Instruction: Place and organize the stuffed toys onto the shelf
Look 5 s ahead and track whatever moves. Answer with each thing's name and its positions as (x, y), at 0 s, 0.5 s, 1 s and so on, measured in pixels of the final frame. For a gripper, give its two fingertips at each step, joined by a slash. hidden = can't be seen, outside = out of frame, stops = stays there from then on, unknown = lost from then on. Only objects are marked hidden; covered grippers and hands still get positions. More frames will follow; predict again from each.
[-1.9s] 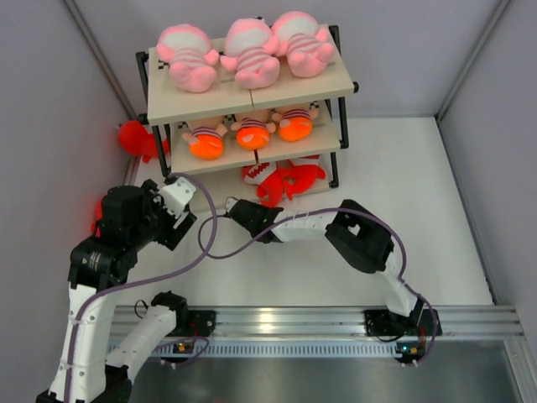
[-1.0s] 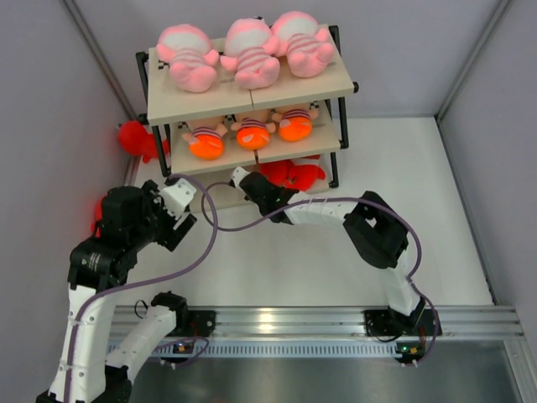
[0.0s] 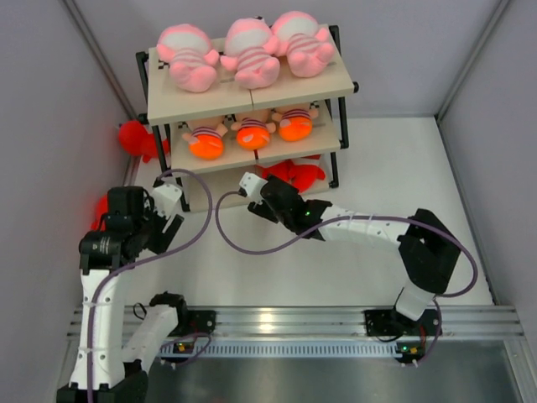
red shark plush: (112, 218) (112, 218) (112, 218) (117, 212) (123, 206) (155, 201) (198, 201) (203, 201) (219, 206) (240, 229) (238, 219)
robot's left gripper: (138, 224)/(165, 238) (109, 227)/(137, 231) (100, 212)/(130, 214) (116, 207)/(116, 207) (115, 195)/(115, 195) (170, 193)/(170, 193) (190, 195)/(190, 196) (191, 196)/(191, 197) (173, 194)/(195, 211) (149, 208)/(178, 219) (142, 209)/(172, 223)
robot's right gripper: (269, 205)/(279, 188) (276, 206)/(289, 187) (274, 206)/(288, 188) (273, 212)/(287, 195) (260, 228)/(273, 209) (232, 238)/(245, 213) (214, 235)/(223, 216) (205, 231)/(206, 231) (236, 233)/(236, 233) (259, 247)/(260, 246) (252, 223)/(253, 223)

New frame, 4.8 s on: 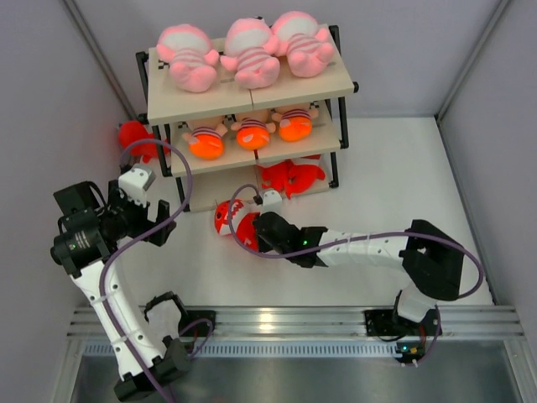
red shark plush: (237, 223) (239, 212) (240, 202) (229, 192) (225, 186) (237, 178) (236, 176) (231, 176) (228, 177) (231, 177) (240, 175)
robot's right gripper: (255, 235)/(255, 234) (251, 210)/(251, 210) (244, 197)/(245, 197) (238, 191)/(239, 191) (243, 207)/(243, 207) (259, 194)/(259, 194) (246, 191)/(251, 193) (233, 191)/(252, 194) (237, 196)/(256, 198) (242, 197)/(243, 197) (247, 193)/(248, 194)

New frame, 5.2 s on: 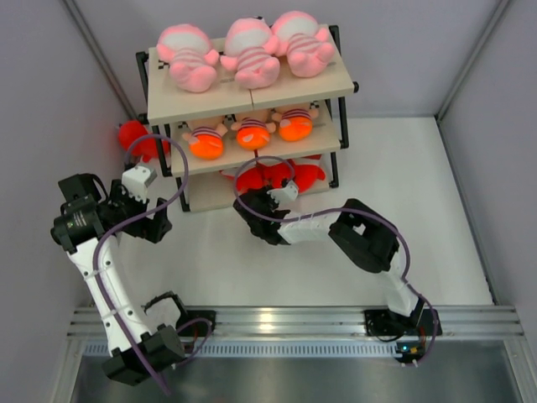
robot's left gripper: (143, 212)/(171, 225) (143, 211)/(170, 223) (142, 211)/(170, 223) (133, 214)/(162, 225) (110, 207)/(135, 211) (111, 182)/(135, 184) (116, 174)/(139, 174) (115, 167)/(138, 164) (115, 157)/(138, 150) (122, 146)/(145, 138) (143, 141)/(143, 141)
robot's right gripper: (251, 191)/(251, 192) (246, 186)/(247, 187) (242, 188)/(253, 197) (235, 183)/(257, 197) (247, 187)/(274, 192) (262, 183)/(293, 183) (265, 185)/(297, 181) (266, 186)/(298, 181) (266, 185)/(298, 179) (265, 189)/(297, 182) (265, 192)/(296, 184)

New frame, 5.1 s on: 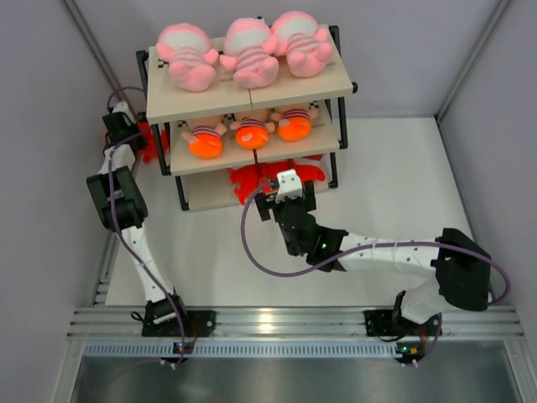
red shark plush: (144, 140) (149, 180) (144, 200) (166, 213) (176, 214) (215, 203) (224, 188) (215, 182) (218, 180) (215, 182) (213, 185)
robot's left gripper: (143, 143)/(143, 143) (144, 181)/(144, 181) (132, 201)/(132, 201) (161, 214)/(161, 214) (167, 215)/(167, 215) (130, 212)/(159, 211) (128, 216)/(156, 214) (123, 218)/(151, 216) stops
robot's right gripper: (265, 193)/(297, 184) (241, 207)/(269, 189) (196, 241)/(216, 216) (183, 242)/(202, 223) (189, 229)/(190, 228) (234, 218)/(235, 217) (226, 200)/(226, 199) (209, 191)/(209, 190) (220, 192)/(221, 191) (218, 212)/(228, 197) (209, 218)/(227, 194)

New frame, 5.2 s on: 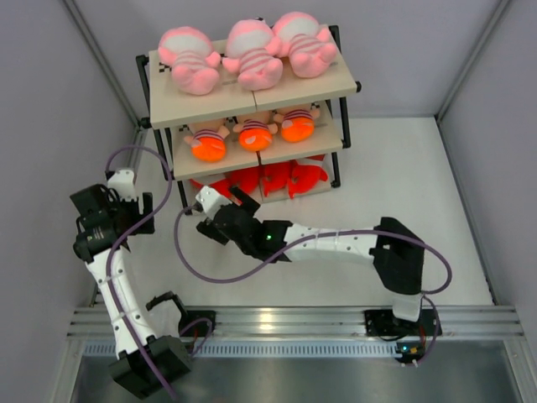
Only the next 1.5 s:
robot's left gripper: (125, 218)/(153, 218) (126, 228)/(155, 230) (133, 246)/(163, 249) (138, 256)/(168, 258)
robot's right gripper: (218, 223)/(238, 198) (290, 228)/(316, 213) (371, 212)/(400, 221) (377, 215)/(406, 225)

